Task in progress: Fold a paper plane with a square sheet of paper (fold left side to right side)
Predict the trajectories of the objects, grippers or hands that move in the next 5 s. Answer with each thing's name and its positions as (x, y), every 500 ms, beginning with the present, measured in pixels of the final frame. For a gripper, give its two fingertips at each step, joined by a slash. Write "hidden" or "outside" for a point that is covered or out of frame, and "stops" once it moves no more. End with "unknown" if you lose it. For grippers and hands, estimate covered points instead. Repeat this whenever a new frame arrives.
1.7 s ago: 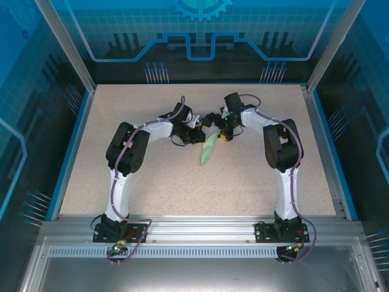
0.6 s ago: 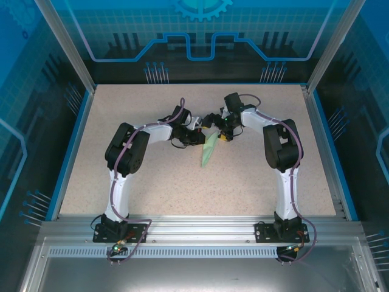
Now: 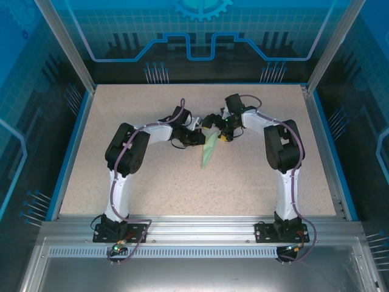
robot's right gripper: (203, 128)/(218, 138) (210, 125)/(223, 134) (217, 131)/(227, 139) (213, 132)/(222, 139) (213, 135)/(223, 142) stops

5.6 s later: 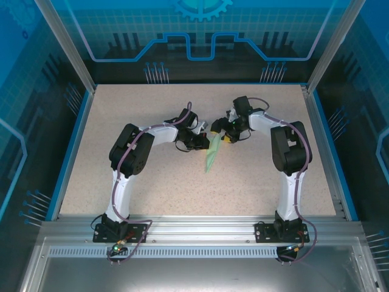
robot's left gripper: (209, 148)/(209, 148) (209, 148)/(209, 148) (209, 148)/(209, 148) (209, 148)/(209, 148) (209, 148)/(209, 148) (209, 148)/(209, 148) (209, 148)/(209, 148) (209, 148)/(209, 148) (209, 149)/(209, 148) (204, 139)/(209, 139) (215, 162)/(219, 162)
robot's right gripper: (211, 132)/(221, 139) (213, 133)/(220, 138) (208, 139)/(214, 143) (208, 139)/(214, 143) (214, 142)/(217, 144) (214, 145)/(214, 145) (214, 148)/(214, 149) stops

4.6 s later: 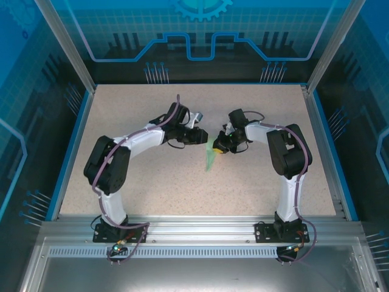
robot's left gripper: (204, 141)/(208, 141) (216, 162)/(219, 162) (214, 166)/(218, 165) (213, 168)/(217, 167) (211, 171)/(214, 170) (207, 176)/(209, 176) (209, 170)/(212, 170) (209, 169)/(213, 169) (208, 169)/(209, 169) stops
robot's right gripper: (213, 150)/(214, 150) (213, 150)/(214, 150) (213, 150)/(214, 150) (213, 150)/(214, 150) (213, 150)/(214, 150) (212, 152)/(213, 152) (212, 152)/(213, 152) (212, 152)/(213, 152) (213, 148)/(213, 148) (209, 157)/(209, 157) (208, 160)/(208, 160)

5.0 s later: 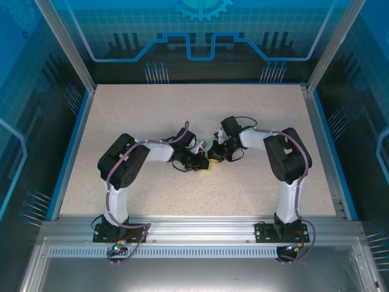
robot's left gripper: (208, 169)/(208, 169) (208, 169)/(208, 169) (208, 169)/(208, 169) (208, 170)/(208, 169) (205, 173)/(206, 172) (200, 181)/(201, 181) (187, 161)/(195, 160) (162, 150)/(178, 148) (157, 151)/(173, 149) (155, 152)/(172, 149) (153, 150)/(170, 147)
robot's right gripper: (208, 160)/(208, 160) (212, 153)/(212, 153) (216, 145)/(216, 145) (218, 141)/(218, 141) (218, 141)/(218, 141) (218, 137)/(220, 138) (221, 124)/(228, 128) (207, 143)/(219, 144) (211, 148)/(211, 148) (220, 155)/(224, 156) (212, 152)/(222, 151)

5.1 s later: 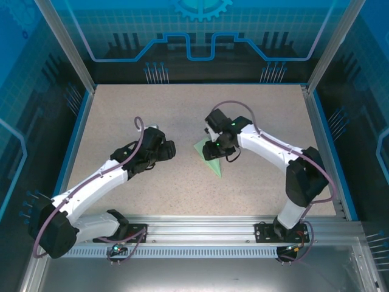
green folded paper plane: (210, 155) (210, 155) (210, 154) (211, 153) (212, 154) (210, 148) (215, 148) stops
robot's left gripper: (153, 150)/(170, 147) (147, 154)/(165, 150) stops
robot's right gripper: (208, 157)/(218, 154) (203, 165)/(213, 159) (205, 167)/(215, 159) (209, 164)/(215, 159) (215, 158)/(217, 158) (216, 154)/(216, 154) (221, 150)/(221, 150) (216, 153)/(225, 153) (215, 158)/(225, 157) (213, 159)/(220, 158) (213, 161)/(218, 160)

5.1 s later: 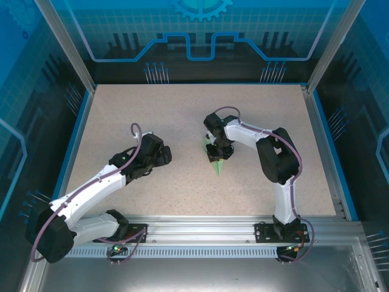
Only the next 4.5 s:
green folded paper plane: (216, 150) (215, 146) (214, 139) (213, 133) stops
robot's left gripper: (147, 156)/(165, 152) (148, 152)/(170, 150) (157, 152)/(178, 155) (158, 153)/(179, 157) (159, 154)/(179, 157) (153, 149)/(174, 149) (121, 139)/(144, 132) (115, 150)/(137, 146) (120, 139)/(141, 136) (125, 138)/(145, 137)
robot's right gripper: (213, 161)/(218, 160) (215, 149)/(215, 149) (210, 138)/(210, 138) (212, 141)/(213, 141) (210, 142)/(216, 142) (206, 133)/(223, 130) (244, 134)/(267, 132) (254, 143)/(275, 142) (251, 138)/(271, 135) (250, 136)/(270, 132)

